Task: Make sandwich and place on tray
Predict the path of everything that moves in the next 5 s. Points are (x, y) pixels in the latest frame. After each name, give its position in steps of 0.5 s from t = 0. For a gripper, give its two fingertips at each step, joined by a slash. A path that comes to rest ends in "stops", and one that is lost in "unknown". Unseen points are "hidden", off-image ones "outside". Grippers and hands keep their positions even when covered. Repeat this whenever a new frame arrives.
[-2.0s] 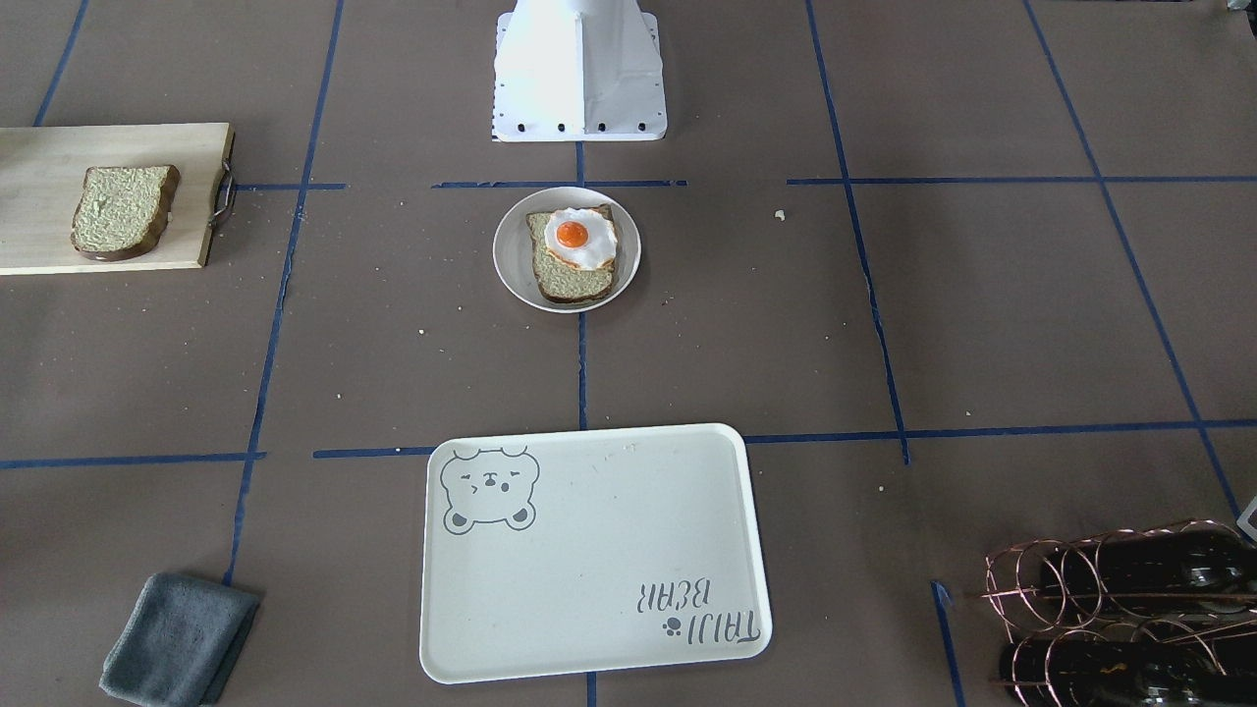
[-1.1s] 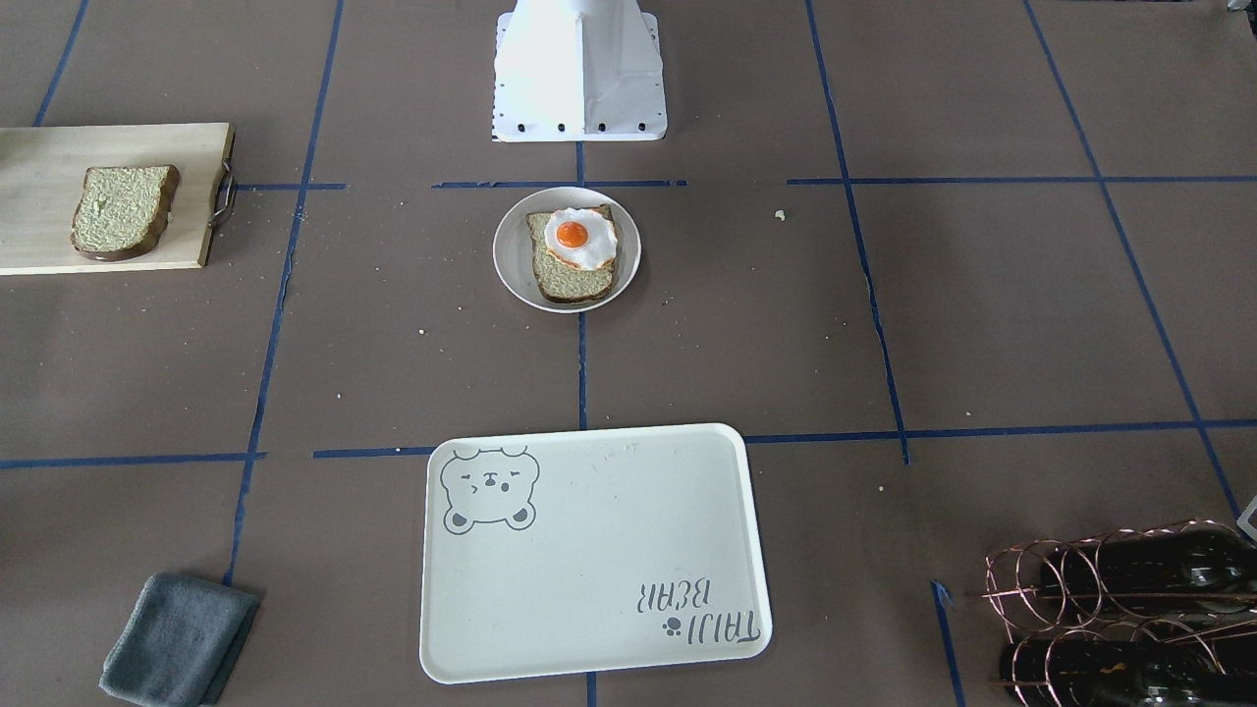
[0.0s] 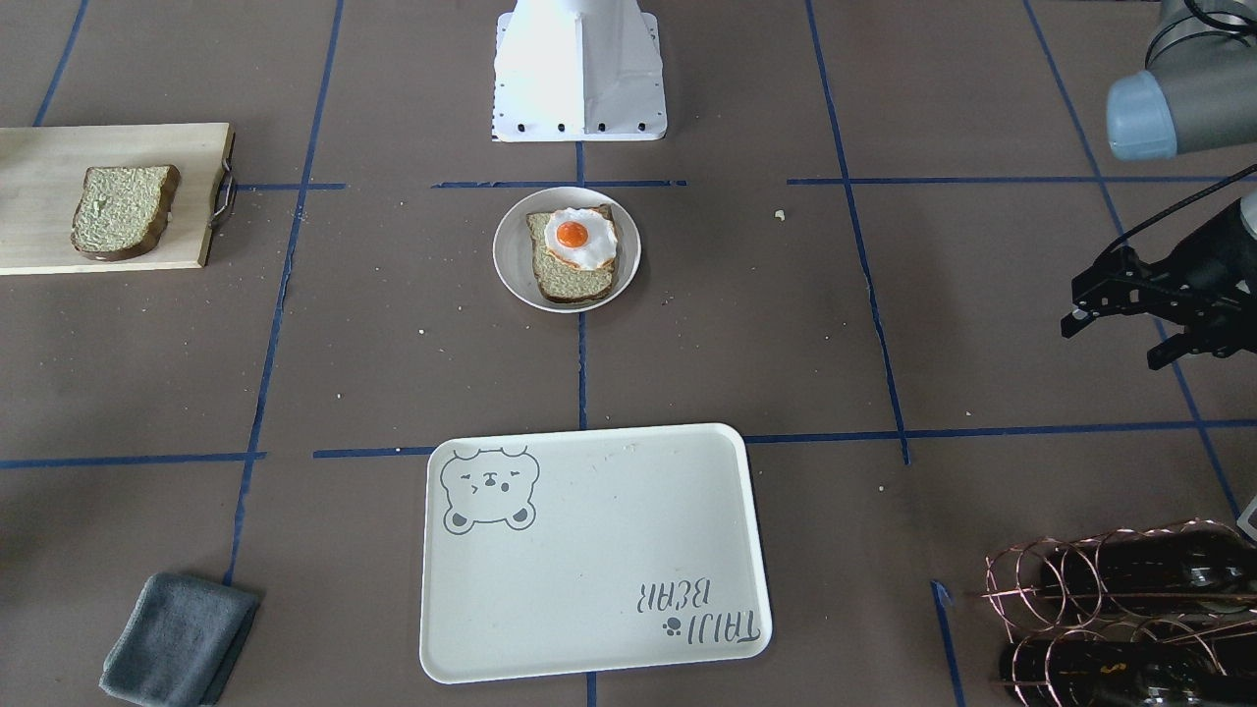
top bread slice: (124, 210) (124, 210) (124, 210) (124, 210) (124, 210) (124, 210) (130, 207) (140, 203) (190, 206) (301, 221) (418, 231)
robot's left gripper: (1146, 361)/(1065, 331) (1044, 354)/(968, 331) (970, 347)/(899, 328) (932, 335)/(862, 316) (931, 335)/(860, 316) (931, 333)/(860, 313) (932, 332)/(862, 313) (934, 332)/(863, 313) (936, 333)/(865, 314) (934, 334)/(864, 316) (924, 332)/(855, 318)
robot's right gripper: outside outside (37, 216)/outside (92, 219)/(29, 217) (105, 211)/(46, 209) (101, 208)/(67, 208) (100, 209)/(78, 209) (102, 208)/(93, 208) (123, 192)/(114, 194) (209, 216)/(205, 218) (422, 222)/(418, 223)

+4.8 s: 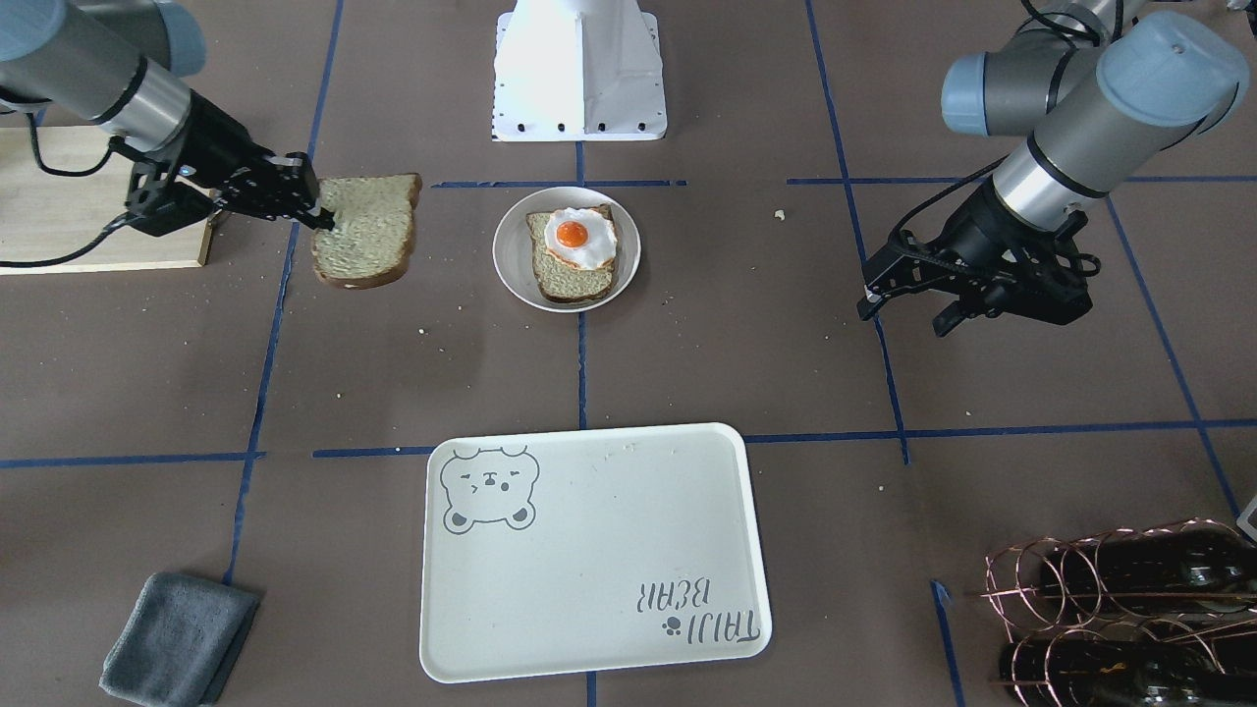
top bread slice: (365, 230) (489, 233) (574, 238) (575, 244) (573, 245) (572, 245) (572, 245) (572, 245) (572, 245) (567, 248) (561, 251)
robot's left gripper: (930, 333)/(861, 317) (916, 332)/(847, 318) (914, 333)/(846, 319) (895, 330)/(827, 316) (783, 304)/(717, 295) (705, 268)/(651, 266) (654, 252)/(617, 251) (638, 253)/(622, 252) (631, 245)/(616, 244) stops
robot's right gripper: (327, 226)/(322, 227) (502, 219)/(497, 221) (540, 235)/(536, 236) (550, 236)/(524, 241) (517, 244)/(451, 250) (427, 271)/(350, 277) (363, 286)/(282, 292) (357, 286)/(275, 292) (356, 284)/(273, 291) (347, 285)/(265, 292) (269, 303)/(181, 311)

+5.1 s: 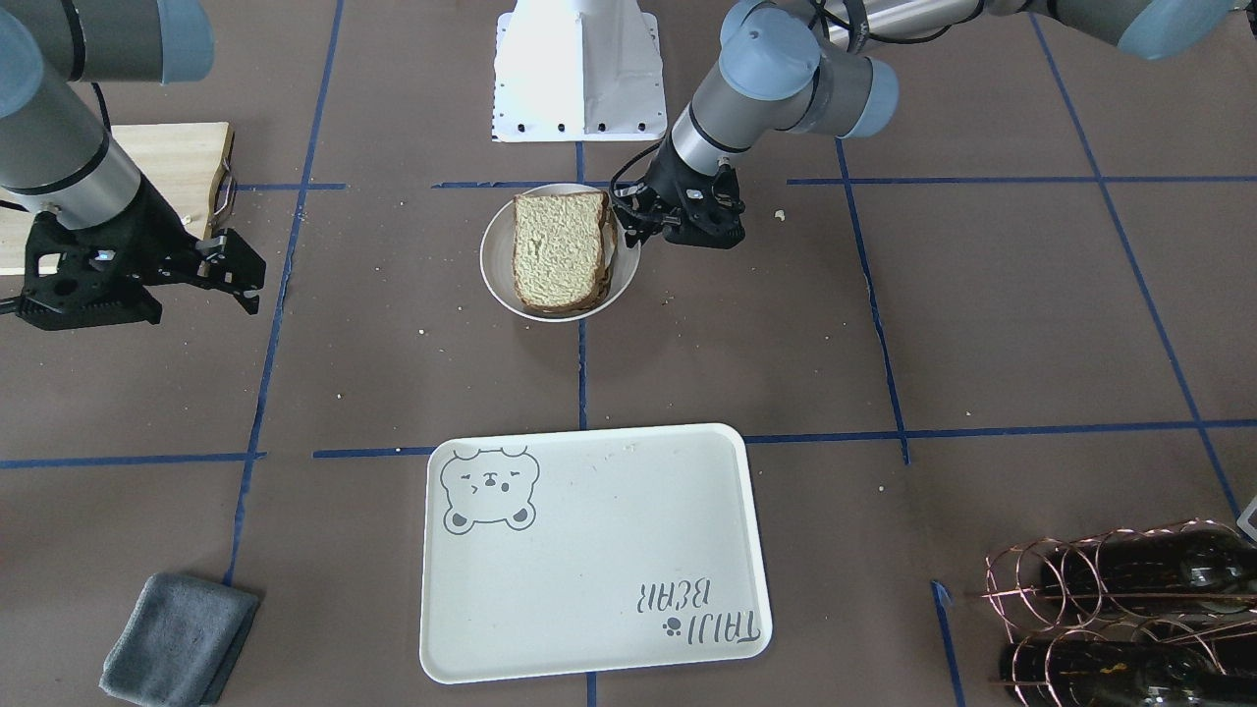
top bread slice: (560, 251) (581, 379) (599, 494) (609, 563) (602, 561) (594, 559) stops
white round plate: (560, 251) (580, 372) (595, 483) (600, 554) (593, 553) stops
bottom bread slice: (564, 257) (583, 379) (599, 489) (604, 555) (596, 554) (588, 552) stops
robot's left gripper: (627, 249)/(624, 249) (651, 335)/(647, 336) (655, 432)/(652, 435) (644, 486)/(642, 489) (632, 475)/(624, 482) (725, 413)/(672, 433) (887, 392)/(808, 391) (1109, 399)/(1008, 385) outside/(1229, 328) outside outside
robot's right gripper: (251, 306)/(162, 316) (84, 334)/outside outside outside outside outside outside outside outside outside outside

